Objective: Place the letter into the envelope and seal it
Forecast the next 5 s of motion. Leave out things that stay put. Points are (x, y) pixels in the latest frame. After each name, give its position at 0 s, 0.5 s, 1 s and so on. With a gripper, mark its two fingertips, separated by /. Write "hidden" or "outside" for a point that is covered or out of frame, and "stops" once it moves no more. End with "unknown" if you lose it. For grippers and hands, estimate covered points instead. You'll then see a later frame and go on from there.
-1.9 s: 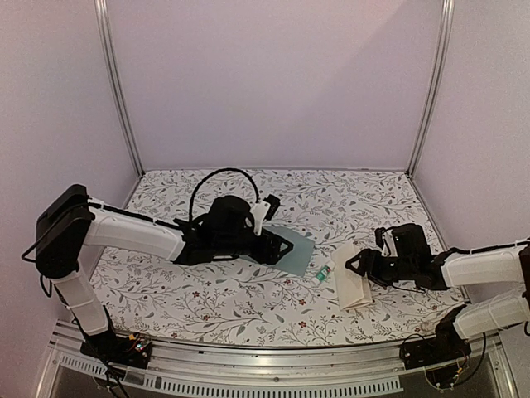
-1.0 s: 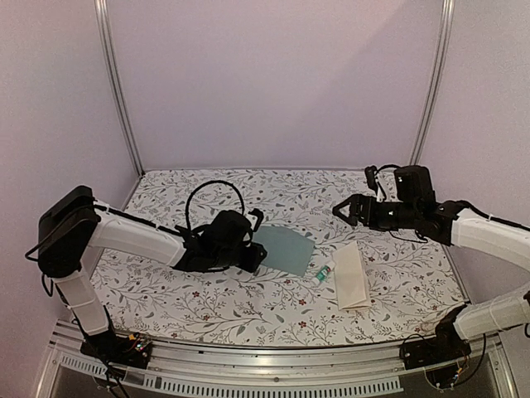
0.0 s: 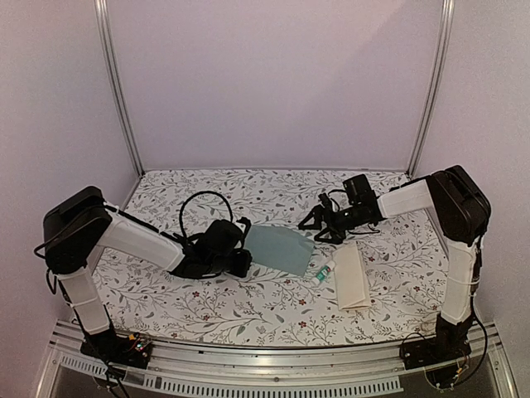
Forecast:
teal envelope: (280, 249) (280, 247) (281, 244) (276, 241) (272, 234) (279, 204) (274, 190) (269, 201) (266, 202) (264, 202) (254, 189)
robot's left gripper: (245, 257)/(250, 259) (247, 256)/(251, 257) (249, 254)/(253, 255) (250, 255)/(253, 256) (231, 232)/(247, 235) (206, 204)/(229, 196) (212, 205)/(223, 188) (221, 204)/(228, 188) (238, 196)/(244, 184) (252, 197)/(252, 197) (249, 193)/(249, 193)
robot's right gripper: (300, 227)/(315, 238) (299, 231)/(309, 242) (298, 233)/(303, 240) (301, 235)/(301, 235) (289, 228)/(290, 228) (294, 212)/(294, 212) (292, 214)/(293, 213) (282, 219)/(282, 219) (272, 221)/(272, 221) (276, 220)/(276, 219) (273, 235)/(298, 208)

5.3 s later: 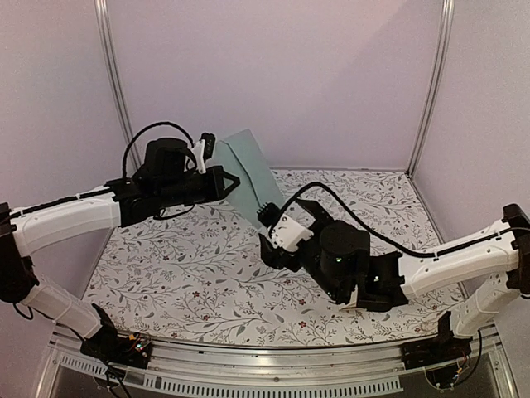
teal envelope: (247, 180) (245, 197) (246, 204) (238, 217) (240, 224) (235, 227) (229, 231) (224, 231) (230, 226) (235, 226) (236, 226)
robot's left gripper: (239, 182)/(239, 182) (237, 201)/(237, 201) (240, 208)/(240, 208) (240, 218)/(240, 218) (235, 228)/(235, 228) (222, 230)/(222, 230) (214, 233)/(214, 233) (214, 234)/(214, 234) (223, 230)/(223, 230) (228, 229)/(228, 229) (231, 228)/(231, 228)
robot's right gripper: (261, 233)/(294, 199) (255, 192)/(293, 184) (240, 204)/(277, 200) (246, 214)/(274, 211) (257, 218)/(260, 218) (254, 221)/(255, 221) (248, 227)/(249, 227) (239, 229)/(251, 224) (293, 255)/(327, 248) (345, 274)/(378, 276) (350, 269)/(375, 280)

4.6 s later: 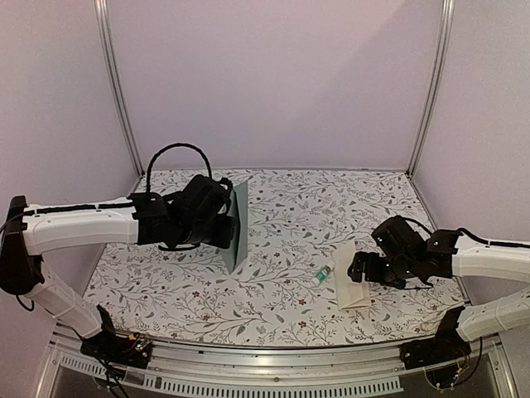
teal envelope: (236, 226) (236, 226) (237, 226) (237, 227) (239, 227) (250, 223) (262, 219) (272, 217) (266, 217) (262, 219) (259, 218)
folded cream letter: (351, 276) (351, 276) (351, 276) (349, 277) (345, 276) (332, 260) (320, 244) (304, 231) (292, 232) (284, 236) (278, 238)
green and white glue stick: (324, 272) (324, 272) (324, 272) (321, 272) (317, 271) (310, 267) (303, 262) hidden hidden hidden hidden
robot's left gripper: (229, 229)/(229, 229) (230, 228)/(230, 228) (230, 229)/(230, 229) (230, 231)/(230, 231) (230, 231)/(230, 231) (233, 230)/(233, 230) (248, 222)/(248, 222) (265, 219)/(265, 219) (261, 219)/(261, 219) (255, 220)/(255, 220) (253, 220)/(253, 220)
robot's right gripper: (349, 271)/(380, 277) (348, 272)/(372, 283) (347, 275)/(365, 286) (354, 282)/(363, 288) (357, 285)/(359, 287) (355, 282)/(355, 282) (357, 241)/(357, 241) (318, 238)/(318, 238) (302, 237)/(303, 237) (293, 244)/(294, 244) (285, 243)/(286, 243)

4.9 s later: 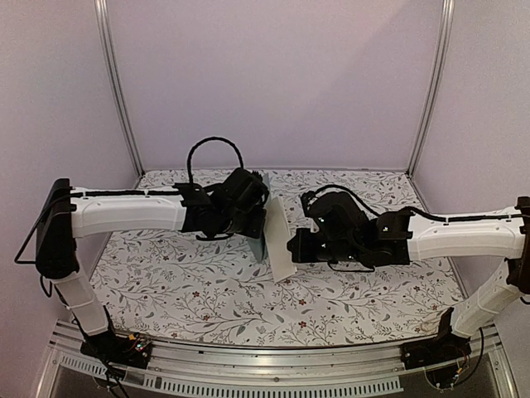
teal envelope: (259, 218) (260, 217) (260, 212) (259, 209) (259, 210) (260, 211) (261, 212) (263, 215) (266, 219) (269, 222) (273, 220)
folded cream letter: (279, 239) (274, 229) (268, 232) (266, 230) (266, 221) hidden hidden hidden hidden (265, 224) (269, 223)
robot's left gripper: (253, 219)/(253, 219) (254, 219)/(254, 219) (255, 215)/(255, 215) (257, 216)/(257, 216) (259, 218)/(259, 218) (260, 219)/(260, 219) (263, 221)/(263, 221) (259, 222)/(259, 222) (259, 221)/(259, 221) (262, 222)/(262, 222) (267, 222)/(267, 222)
robot's right gripper: (288, 246)/(288, 246) (282, 236)/(283, 236) (264, 241)/(265, 241) (266, 237)/(266, 237) (266, 228)/(267, 228) (268, 229)/(268, 229) (269, 230)/(269, 230) (263, 232)/(268, 231) (253, 241)/(278, 233) (276, 225)/(283, 223) (259, 234)/(260, 233)

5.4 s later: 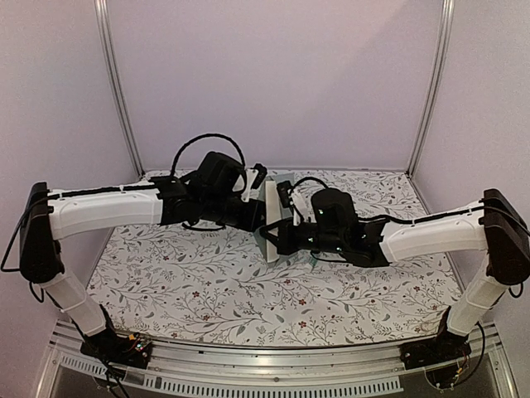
teal envelope: (276, 219) (277, 217) (277, 217) (273, 217) (274, 224) (270, 237) (269, 259) (269, 269) stops
folded cream letter: (272, 221) (277, 219) (279, 216) (275, 216) (277, 224) (274, 237) (274, 259) (274, 269) stops
green and white glue stick: (315, 260) (318, 261) (320, 262) (320, 262) (320, 262) (320, 262) (320, 262) (320, 262) (320, 262) (314, 251) (309, 250)
translucent glue cap: (311, 268) (313, 269) (315, 269) (316, 269) (316, 269) (316, 269) (316, 269) (316, 269) (316, 269) (307, 245) (300, 237)
robot's left gripper: (268, 219)/(268, 219) (270, 218)/(270, 218) (270, 218)/(270, 218) (263, 216)/(263, 216) (269, 217)/(269, 217) (255, 223)/(255, 223) (249, 256)/(257, 256) (217, 239)/(238, 243) (216, 223)/(237, 226) (251, 228)/(261, 241) (275, 230)/(274, 244)
robot's right gripper: (261, 230)/(262, 230) (270, 223)/(272, 222) (275, 216)/(278, 216) (267, 219)/(285, 215) (310, 217)/(329, 212) (322, 229)/(347, 230) (323, 256)/(351, 259) (309, 258)/(333, 260) (316, 263)/(323, 263) (312, 261)/(318, 259) (307, 257)/(309, 254)

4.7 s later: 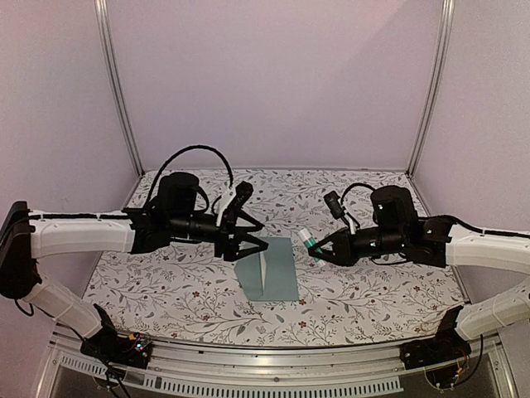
green and white glue stick: (311, 246) (307, 252) (306, 255) (305, 246) (300, 211) (301, 203) (300, 202) (299, 217) (304, 219) (311, 217) (311, 225)
translucent glue cap: (304, 235) (297, 239) (296, 242) (294, 236) (282, 202) (284, 194) (282, 194) (274, 206) (251, 190) (225, 219) hidden
robot's left gripper: (262, 228)/(266, 246) (284, 233)/(283, 243) (301, 237)/(302, 240) (299, 230)/(299, 232) (288, 192)/(287, 194) (289, 188)/(288, 189) (287, 184)/(287, 185) (280, 200)/(280, 201) (254, 183)/(254, 183) (223, 212)/(227, 212) (212, 256)/(217, 257)
robot's right gripper: (309, 252)/(313, 250) (305, 257)/(307, 253) (302, 257)/(304, 253) (298, 255)/(309, 238) (307, 223)/(306, 214) (300, 210)/(298, 206) (293, 201)/(293, 200) (291, 217)/(291, 215) (301, 215)/(301, 214) (304, 218)/(307, 217) (303, 224)/(308, 222)

